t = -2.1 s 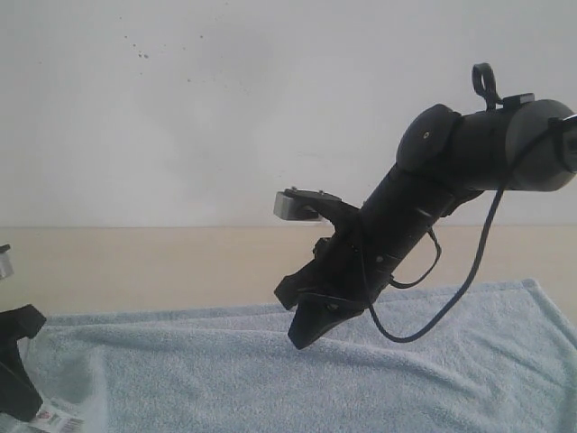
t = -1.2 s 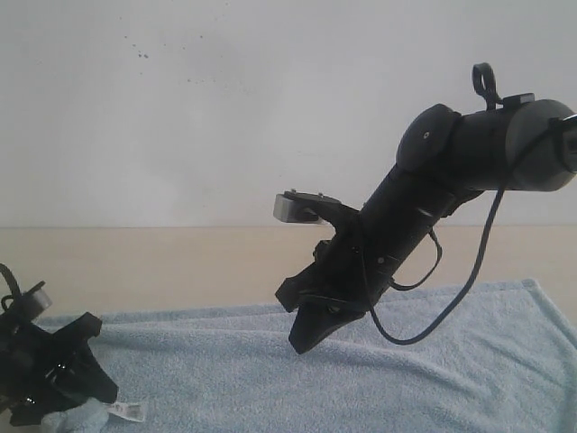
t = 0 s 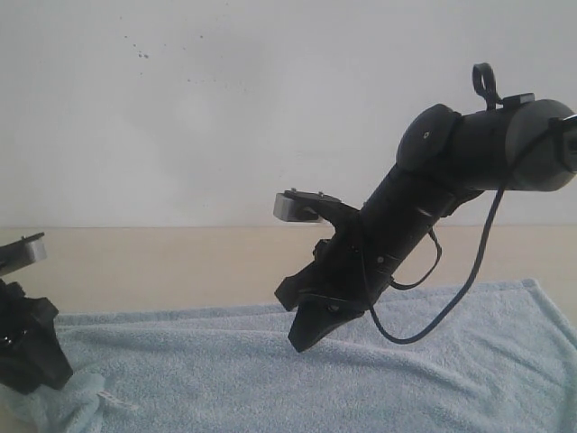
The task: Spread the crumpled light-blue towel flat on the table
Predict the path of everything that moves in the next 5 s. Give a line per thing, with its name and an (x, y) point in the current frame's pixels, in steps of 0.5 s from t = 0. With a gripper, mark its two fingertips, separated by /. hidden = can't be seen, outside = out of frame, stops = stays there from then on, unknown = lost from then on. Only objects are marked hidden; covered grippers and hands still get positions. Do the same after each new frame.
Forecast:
robot's left gripper: (40, 387)/(70, 382) (34, 423)/(50, 421) outside outside outside (81, 365)/(83, 364) (76, 326)/(78, 326) (84, 337)/(86, 337) (91, 338)/(93, 338) (95, 323)/(98, 323) (89, 304)/(91, 304)
robot's right gripper: (292, 344)/(292, 344) (292, 344)/(292, 344) (291, 343)/(291, 343) (289, 331)/(290, 331) (290, 340)/(290, 340) (404, 329)/(404, 328) (439, 288)/(439, 288) (427, 315)/(428, 315) (425, 305)/(425, 305) (425, 296)/(425, 296) (462, 262)/(463, 262)

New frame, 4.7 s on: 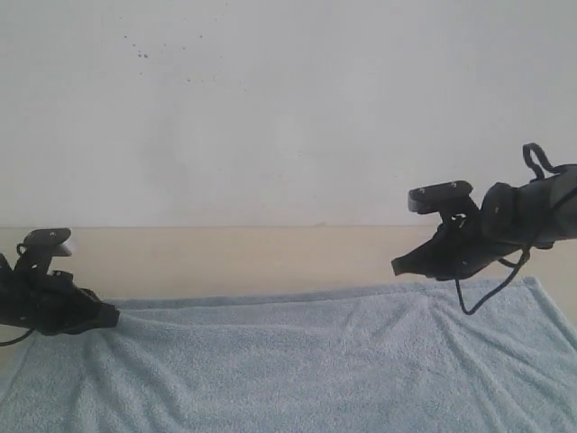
robot's left gripper: (116, 317)/(118, 317) (85, 306)/(88, 306) (88, 317)/(90, 317) (22, 205)/(25, 204) outside outside outside outside outside outside outside
robot's right gripper: (425, 270)/(425, 270) (513, 278)/(514, 278) (527, 308)/(528, 308) (557, 216)/(557, 216) outside outside outside outside stops

